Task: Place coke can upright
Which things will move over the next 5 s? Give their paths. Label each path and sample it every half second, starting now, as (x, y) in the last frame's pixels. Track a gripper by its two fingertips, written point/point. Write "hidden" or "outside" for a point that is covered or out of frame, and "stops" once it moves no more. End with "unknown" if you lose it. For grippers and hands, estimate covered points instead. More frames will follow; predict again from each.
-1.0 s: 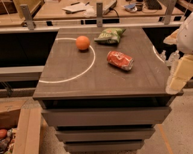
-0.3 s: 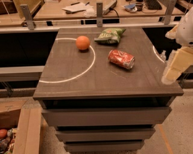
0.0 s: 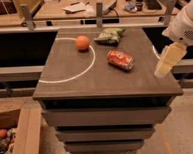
red coke can: (120, 60) (121, 60) (122, 59) (121, 60) (121, 60) (121, 60) (120, 60) (120, 60) (118, 57) (112, 51) (112, 48)
robot gripper: (158, 75)/(163, 33) (144, 70)/(154, 34) (131, 67)/(144, 36) (121, 67)/(132, 40) (112, 68)/(122, 44) (109, 70)/(120, 47) (108, 71)/(118, 50) (110, 68)/(116, 53) (109, 64)/(115, 49) (103, 57)/(107, 42) (102, 53)/(105, 38)

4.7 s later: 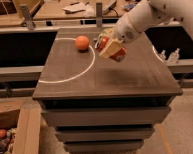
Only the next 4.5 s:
red coke can: (111, 49) (113, 47) (117, 48) (121, 52) (121, 55) (121, 57) stops
robot gripper: (101, 56)/(105, 40) (103, 52)/(106, 36) (107, 52)/(110, 37) (111, 54)/(115, 40) (112, 56)/(115, 44) (112, 58)/(115, 46) (112, 60)/(116, 49) (113, 60)/(117, 49) (118, 64)/(125, 49) (127, 70)/(138, 48)

